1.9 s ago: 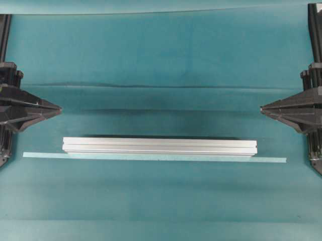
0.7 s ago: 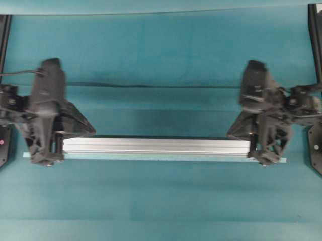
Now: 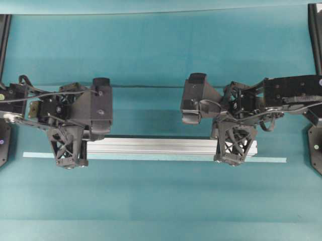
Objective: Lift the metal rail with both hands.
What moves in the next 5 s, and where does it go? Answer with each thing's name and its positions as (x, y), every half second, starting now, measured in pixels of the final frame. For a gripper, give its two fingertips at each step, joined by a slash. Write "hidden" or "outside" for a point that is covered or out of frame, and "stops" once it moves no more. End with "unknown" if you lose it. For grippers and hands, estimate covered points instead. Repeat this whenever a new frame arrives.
silver metal rail: (160, 147) (160, 147) (160, 147) (160, 147) (160, 147) (160, 148) (160, 148) (160, 148) (159, 146) (160, 139) (160, 133)
robot's left gripper: (110, 137)/(110, 139) (110, 123)/(108, 157) (114, 129)/(111, 161) (116, 134)/(112, 165) (116, 136)/(113, 166) (119, 139)/(117, 162) (119, 145)/(117, 156) (119, 145)/(117, 156) (114, 142)/(112, 154) (111, 136)/(109, 148) (113, 130)/(111, 143)
robot's right gripper: (212, 141)/(212, 137) (213, 161)/(215, 128) (208, 164)/(211, 132) (206, 167)/(208, 136) (207, 168)/(209, 139) (208, 166)/(210, 142) (209, 160)/(210, 147) (209, 159)/(210, 146) (212, 158)/(213, 144) (215, 150)/(217, 135) (223, 144)/(224, 129)

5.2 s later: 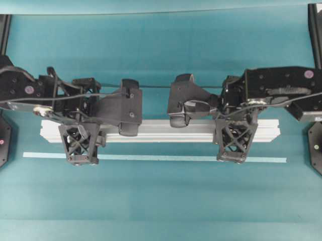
silver metal rail: (160, 131) (161, 124) (159, 113) (151, 103) (155, 99) (159, 101) (165, 112) (161, 128) (157, 132) (156, 136) (158, 141)
robot's left gripper: (112, 128)/(111, 141) (111, 121)/(110, 135) (110, 110)/(109, 125) (103, 96)/(103, 113) (106, 95)/(105, 111) (108, 95)/(107, 111) (110, 110)/(109, 125) (111, 124)/(110, 137) (111, 130)/(110, 142) (115, 133)/(114, 145) (115, 137)/(114, 149)
robot's right gripper: (223, 142)/(224, 127) (227, 136)/(229, 120) (230, 129)/(232, 112) (221, 120)/(223, 102) (218, 116)/(220, 98) (219, 118)/(220, 99) (221, 126)/(223, 109) (213, 138)/(214, 123) (206, 143)/(208, 129) (203, 147)/(204, 133) (203, 151)/(204, 137)

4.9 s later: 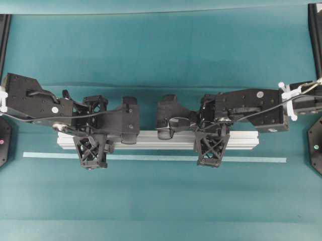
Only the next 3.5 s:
silver metal rail: (158, 140) (159, 143) (159, 145) stops
robot's left gripper: (115, 137)/(114, 148) (117, 139)/(116, 150) (117, 142)/(116, 153) (120, 142)/(119, 153) (121, 143)/(121, 154) (122, 143)/(121, 154) (121, 134)/(119, 164) (118, 127)/(115, 160)
robot's right gripper: (204, 150)/(205, 137) (204, 153)/(205, 140) (204, 155)/(205, 142) (205, 157)/(205, 144) (201, 157)/(202, 144) (201, 165)/(203, 137) (201, 165)/(203, 137) (196, 159)/(198, 130)

